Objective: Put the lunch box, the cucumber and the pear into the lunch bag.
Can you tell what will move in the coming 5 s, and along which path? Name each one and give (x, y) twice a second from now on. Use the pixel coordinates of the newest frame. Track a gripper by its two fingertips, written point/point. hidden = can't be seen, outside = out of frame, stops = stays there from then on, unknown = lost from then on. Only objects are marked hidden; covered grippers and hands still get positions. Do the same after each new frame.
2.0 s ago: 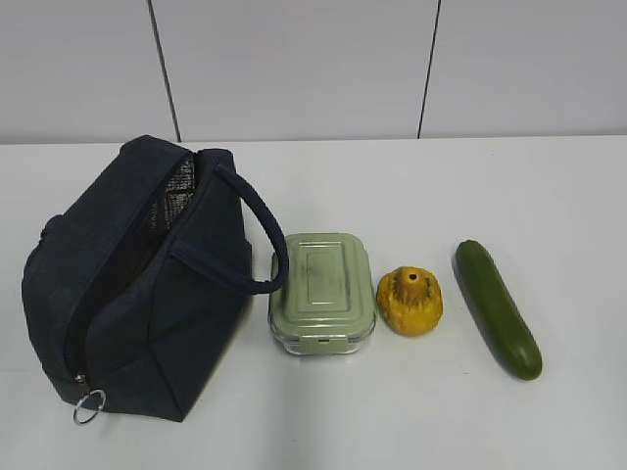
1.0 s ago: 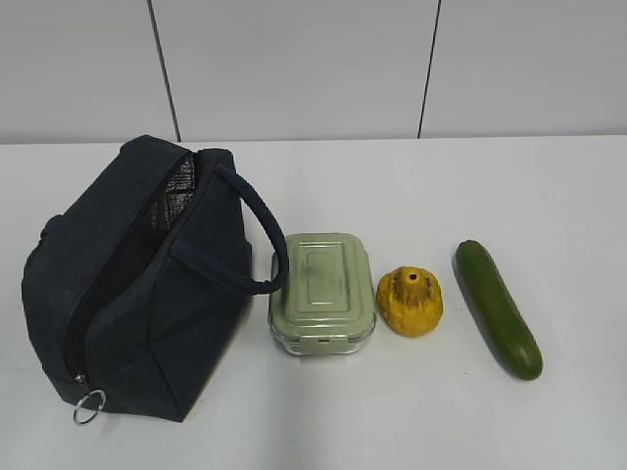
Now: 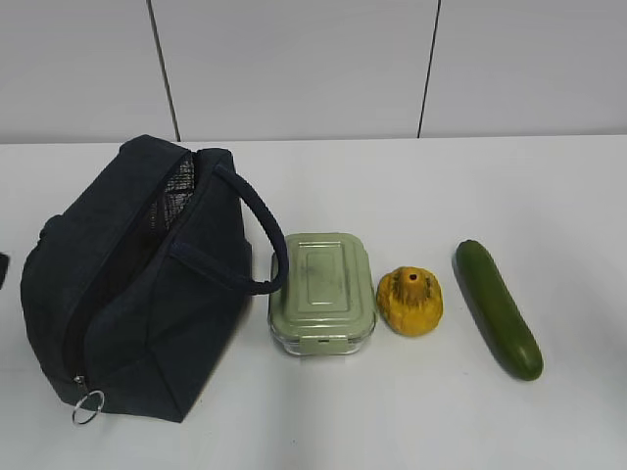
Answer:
green cucumber: (498, 309) (498, 309) (498, 309) (498, 309) (498, 309) (499, 310) (500, 301) (417, 235) (154, 132) (149, 179) hidden
robot's left gripper: outside (9, 165)/(32, 161) (1, 216)/(24, 219) (48, 242)/(71, 243) (80, 251)/(82, 251) stops
robot's right gripper: outside (567, 224)/(596, 222) (537, 219)/(567, 220) (519, 207)/(554, 209) (501, 218)/(534, 221) (471, 239)/(506, 236) (462, 290)/(495, 286) (373, 149)/(401, 147) outside/(106, 0) (86, 131)/(128, 118) (320, 116)/(362, 103)

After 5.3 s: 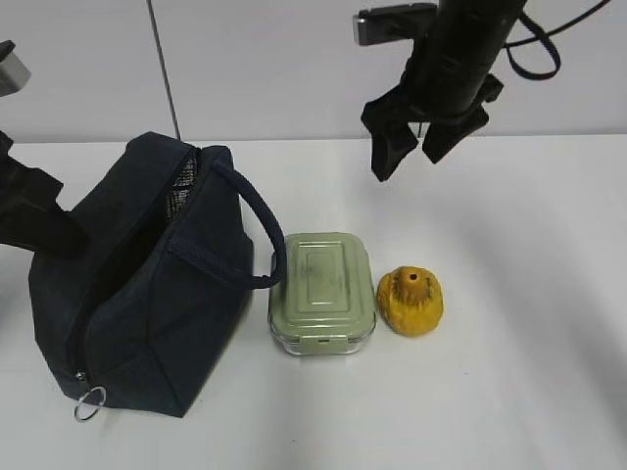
yellow pear: (409, 301) (411, 300) (412, 299) (313, 263) (147, 203) hidden hidden hidden hidden hidden hidden
robot's right gripper: (380, 170)/(424, 155) (391, 274)/(430, 259) (411, 292)/(425, 285) (393, 202)/(401, 199) (147, 138)/(156, 134) (187, 244)/(202, 233) (262, 176)/(289, 162) (395, 243)/(427, 259) (362, 265)/(390, 286) (326, 278)/(357, 292) (324, 287)/(343, 296)

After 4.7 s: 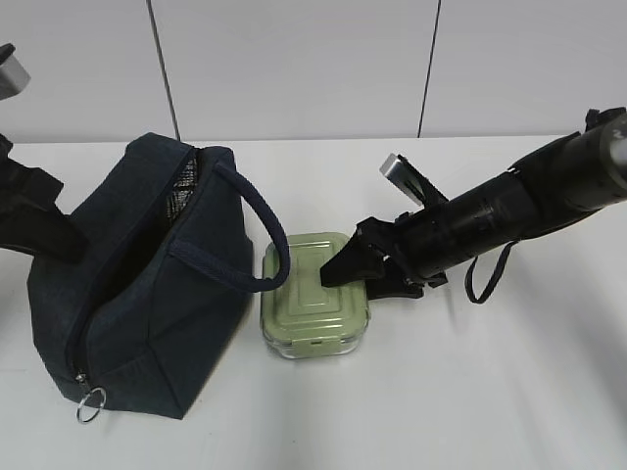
dark blue lunch bag: (142, 278) (142, 278) (143, 278) (149, 279) (155, 280) (155, 281) (154, 281) (153, 282) (196, 270) (250, 255) (304, 240)
green-lidded lunch box: (315, 295) (341, 283) (340, 203) (281, 207) (223, 211) (212, 224) (211, 239) (209, 254) (241, 245) (282, 230) (323, 215)
yellow pear: hidden hidden hidden hidden (159, 315) (159, 317) (159, 319) (160, 321) (196, 309) (242, 295) (287, 280)
robot's left gripper: (79, 252)/(82, 252) (79, 253)/(81, 253) (79, 253)/(81, 253) (79, 253)/(81, 253) (78, 253)/(81, 253) (79, 253)/(82, 253) (78, 254)/(80, 254) (78, 255)/(80, 255) (78, 255)/(81, 255) (176, 241)/(178, 240) (246, 236)/(251, 235)
robot's right gripper: (325, 283)/(354, 295) (334, 283)/(352, 292) (358, 142)/(375, 153) (159, 74)/(189, 87) (215, 179)/(242, 178) (216, 237)/(243, 229) (151, 168)/(200, 159) (234, 190)/(281, 178) (266, 235)/(272, 233) (348, 160)/(350, 160) (364, 154)/(371, 152)

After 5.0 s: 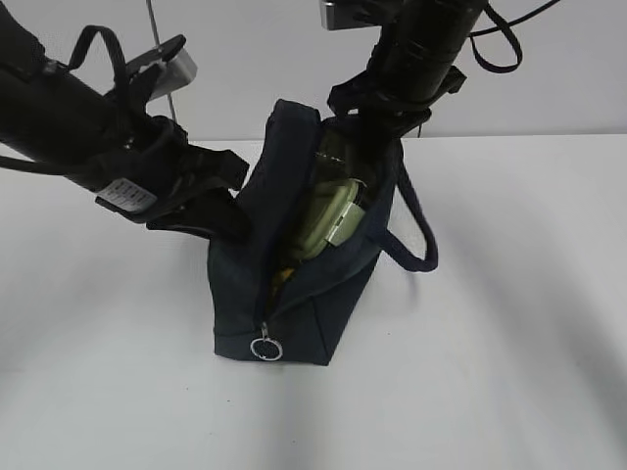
dark blue lunch bag: (304, 240) (324, 242) (325, 242) (326, 242) (327, 242) (326, 242) (327, 242) (327, 242) (315, 233) (336, 248) (360, 245)
green-lidded lunch box: (323, 215) (352, 225) (354, 225) (354, 225) (355, 225) (355, 226) (359, 228) (362, 231) (338, 217) (342, 217) (377, 221)
yellow pear: (287, 280) (318, 276) (319, 276) (319, 276) hidden hidden hidden hidden (311, 279) hidden (372, 295)
robot's left gripper: (246, 236)/(251, 235) (222, 189)/(254, 186) (185, 135)/(218, 140) (171, 174)/(199, 192) (170, 208)/(196, 230) (174, 210)/(199, 231) (172, 206)/(198, 227) (172, 205)/(197, 226) (171, 204)/(197, 224) (168, 199)/(195, 218) (174, 207)/(199, 225)
robot's right gripper: (364, 154)/(371, 152) (357, 123)/(398, 109) (404, 92)/(448, 79) (425, 243)/(466, 222) (433, 196)/(466, 187) (391, 226)/(415, 228) (408, 211)/(433, 211) (419, 238)/(445, 237) (401, 200)/(402, 200) (354, 176)/(369, 175) (388, 156)/(427, 143)

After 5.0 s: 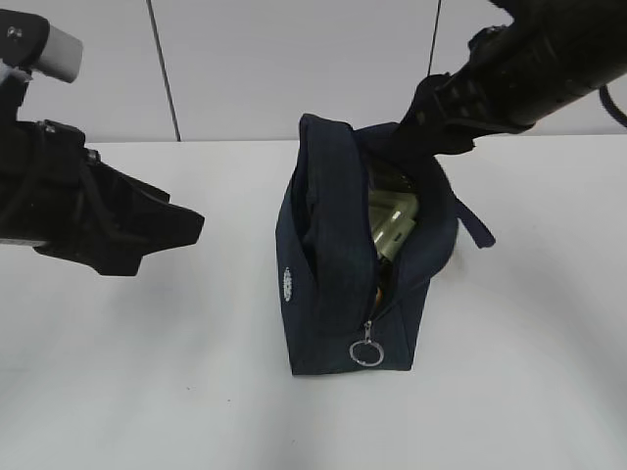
dark blue lunch bag: (360, 245) (365, 245) (370, 245) (376, 245) (376, 245) (376, 245) (376, 245) (371, 245) (360, 246) (349, 250) (343, 252)
green-lidded lunch box: (377, 221) (385, 227) (392, 234) (399, 240) (400, 240) (400, 240) (400, 240) (393, 238) (382, 239) (370, 237) (359, 235)
yellow pear: (372, 295) hidden hidden hidden hidden hidden hidden hidden (364, 307) hidden hidden
robot's left gripper: (174, 207)/(199, 225) (201, 247)/(225, 263) (270, 293)/(295, 320) (272, 296)/(297, 322) (271, 295)/(297, 320) (271, 295)/(297, 320) (271, 295)/(296, 320) (271, 295)/(296, 320) (272, 295)/(296, 320) (277, 306)/(301, 332) (265, 282)/(290, 305)
robot's right gripper: (388, 156)/(427, 143) (433, 305)/(470, 282) (414, 341)/(447, 313) (385, 402)/(407, 377) (374, 364)/(396, 343) (355, 368)/(375, 349) (364, 347)/(372, 339) (359, 351)/(360, 351) (356, 342)/(356, 342) (328, 287)/(329, 287) (326, 258)/(327, 258)

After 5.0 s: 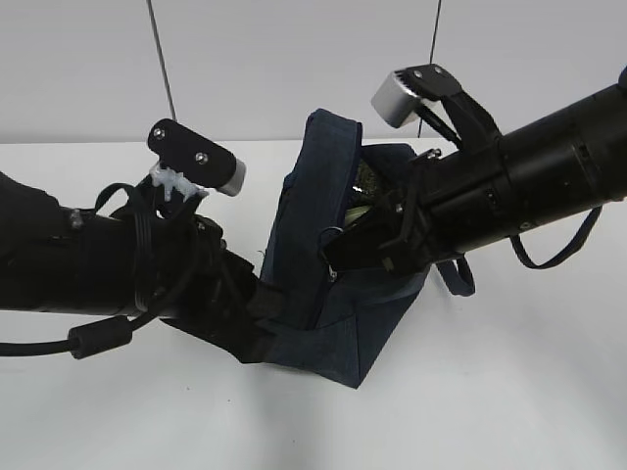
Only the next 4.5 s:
dark blue lunch bag: (343, 253) (331, 252) (319, 251) (318, 253) (317, 256) (315, 259) (315, 260) (316, 260) (314, 257) (296, 260)
robot's left gripper: (264, 280)/(290, 303) (246, 249)/(274, 270) (214, 212)/(245, 230) (213, 209)/(243, 229) (226, 232)/(237, 240) (228, 236)/(235, 240) (212, 239)/(235, 283) (241, 258)/(262, 293) (255, 279)/(256, 281) (220, 294)/(221, 295)
robot's right gripper: (326, 258)/(327, 258) (304, 240)/(304, 240) (279, 246)/(279, 246) (275, 239)/(275, 238) (273, 245)/(273, 245) (275, 246)/(275, 246) (280, 249)/(281, 249) (280, 249)/(281, 249) (272, 222)/(273, 222) (269, 174)/(270, 174)

